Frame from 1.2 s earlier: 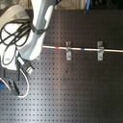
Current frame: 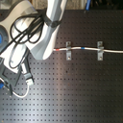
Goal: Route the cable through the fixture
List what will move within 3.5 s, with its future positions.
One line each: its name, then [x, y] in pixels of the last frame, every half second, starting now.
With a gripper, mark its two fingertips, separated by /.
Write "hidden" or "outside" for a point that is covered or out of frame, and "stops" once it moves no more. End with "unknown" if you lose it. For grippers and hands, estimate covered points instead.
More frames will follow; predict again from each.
white cable with red and blue marks: [45, 50] [45, 50] [44, 47] [44, 47] [45, 50] [46, 51] [47, 50] [47, 50]
robot gripper: [32, 51]/[33, 48] [30, 49]/[33, 47] [27, 44]/[29, 42] [29, 44]/[31, 42] [32, 46]/[34, 45] [34, 45]/[36, 44] [35, 41]/[38, 41] [34, 41]/[37, 41]

